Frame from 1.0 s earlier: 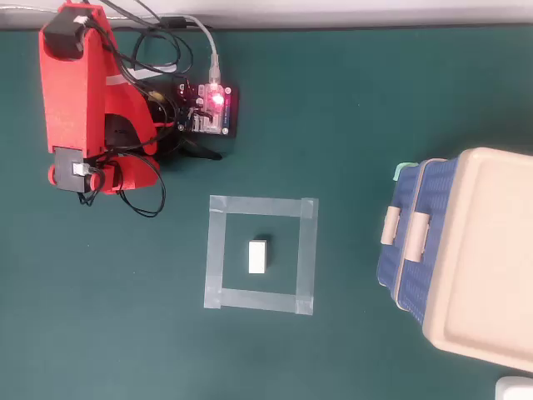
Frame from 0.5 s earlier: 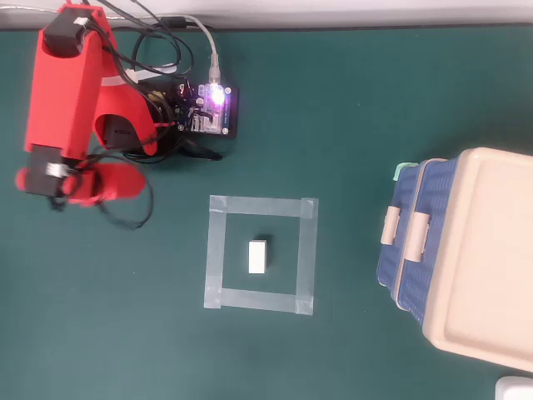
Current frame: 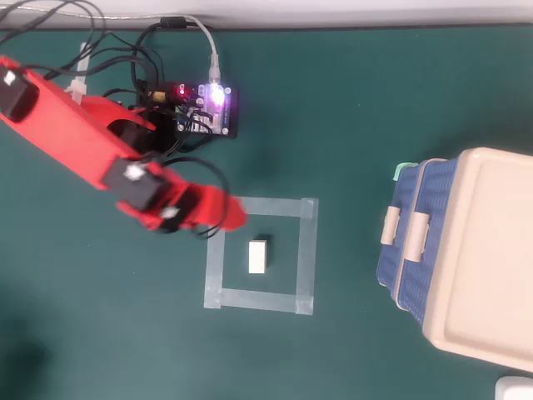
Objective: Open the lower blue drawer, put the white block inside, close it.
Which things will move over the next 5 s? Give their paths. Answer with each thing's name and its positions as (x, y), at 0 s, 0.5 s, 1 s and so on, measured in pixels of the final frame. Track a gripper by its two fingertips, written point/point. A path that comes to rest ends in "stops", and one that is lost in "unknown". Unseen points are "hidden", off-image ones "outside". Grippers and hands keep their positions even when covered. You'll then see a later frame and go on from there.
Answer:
white block: (257, 257) (257, 257) (257, 257) (257, 257) (257, 257) (257, 257) (257, 257) (258, 257) (259, 257) (288, 245) (361, 217)
blue drawer with beige handle: (434, 233) (434, 233) (435, 233) (437, 233) (430, 232) (392, 226) (377, 223) stops
gripper: (213, 218)/(236, 218) (316, 231)/(328, 224) (377, 228)/(385, 223) (395, 221)/(404, 219) (398, 228)/(401, 228) (326, 220)/(329, 221) (266, 221)/(280, 225) (255, 270)/(278, 264) (250, 264)/(272, 262) (257, 263)/(264, 263) (345, 227)/(353, 229)

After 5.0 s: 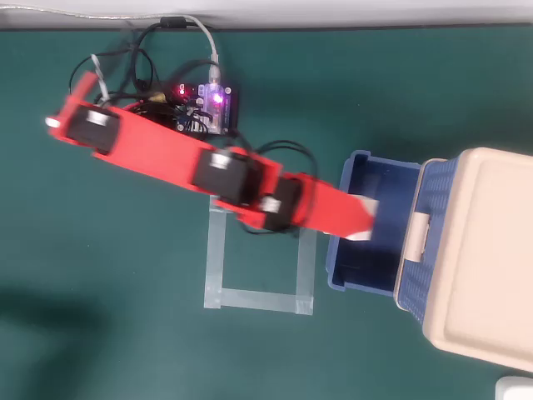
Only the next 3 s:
white block: (361, 217) (380, 216) (387, 211) hidden hidden hidden hidden
blue drawer with beige handle: (377, 223) (377, 223) (377, 223) (418, 230) (438, 233) stops
gripper: (345, 227)/(353, 229) (368, 216)/(383, 220) (255, 201)/(282, 201) (352, 229)/(378, 228) (316, 243)/(344, 245) (111, 249)/(138, 250) (131, 169)/(155, 168)

